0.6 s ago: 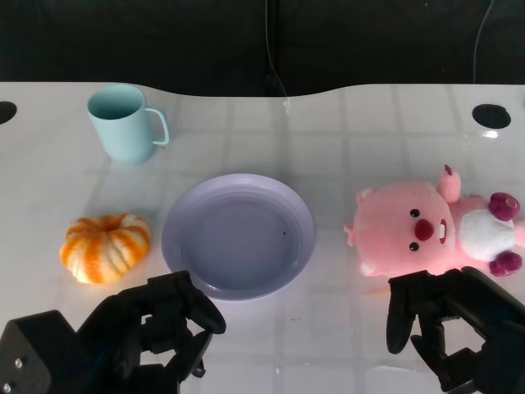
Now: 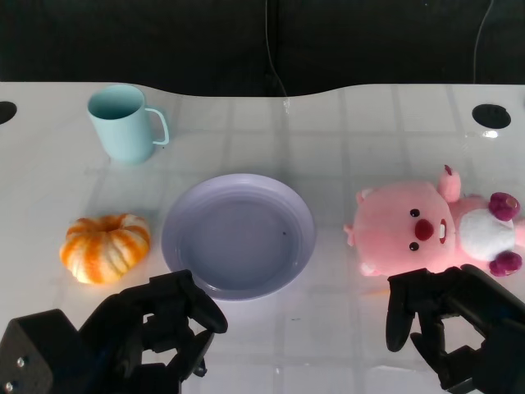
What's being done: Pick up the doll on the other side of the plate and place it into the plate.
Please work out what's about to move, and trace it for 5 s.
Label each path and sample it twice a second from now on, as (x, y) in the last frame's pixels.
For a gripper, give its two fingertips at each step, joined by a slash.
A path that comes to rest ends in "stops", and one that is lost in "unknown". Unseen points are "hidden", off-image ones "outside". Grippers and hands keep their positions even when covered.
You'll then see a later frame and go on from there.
pink plush doll: (439, 231) (439, 231) (439, 231) (439, 231) (439, 231) (439, 230) (438, 223) (434, 213) (432, 208) (431, 192) (417, 168)
left gripper: (211, 332)/(224, 329) (210, 330)/(224, 327) (210, 328)/(223, 325) (211, 330)/(224, 328) (213, 332)/(226, 331) (214, 334)/(228, 332) (215, 334)/(228, 332) (217, 333)/(230, 331) (218, 332)/(232, 329) (218, 327)/(232, 325) (219, 325)/(233, 322)
right gripper: (412, 334)/(394, 350) (402, 312)/(380, 293) (392, 289)/(366, 235) (423, 259)/(413, 161) (454, 252)/(449, 144) (458, 264)/(452, 179) (457, 254)/(451, 191) (453, 236)/(446, 189) (450, 231)/(444, 186) (450, 213)/(448, 166) (436, 184)/(435, 134)

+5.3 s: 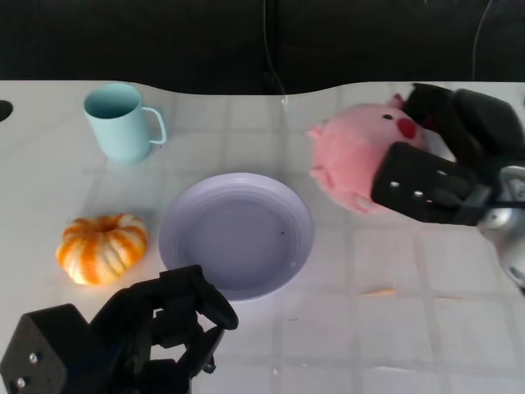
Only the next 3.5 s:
pink plush doll: (395, 157) (291, 175) (233, 204) (197, 225) stops
purple plate: (239, 236) (239, 236) (217, 244) (212, 245) stops
orange and white pumpkin: (105, 248) (105, 248) (98, 249) (92, 250) stops
left gripper: (221, 328)/(235, 326) (227, 332)/(242, 330) (229, 333)/(243, 332) (230, 333)/(244, 332) (231, 333)/(244, 332) (231, 332)/(244, 331) (226, 331)/(240, 329) (220, 329)/(234, 327)
right gripper: (414, 168)/(406, 114) (310, 181)/(299, 129) (256, 205)/(247, 159) (231, 222)/(205, 150) (253, 218)/(227, 148) (318, 271)/(289, 201) (370, 314)/(338, 263) (390, 331)/(355, 309)

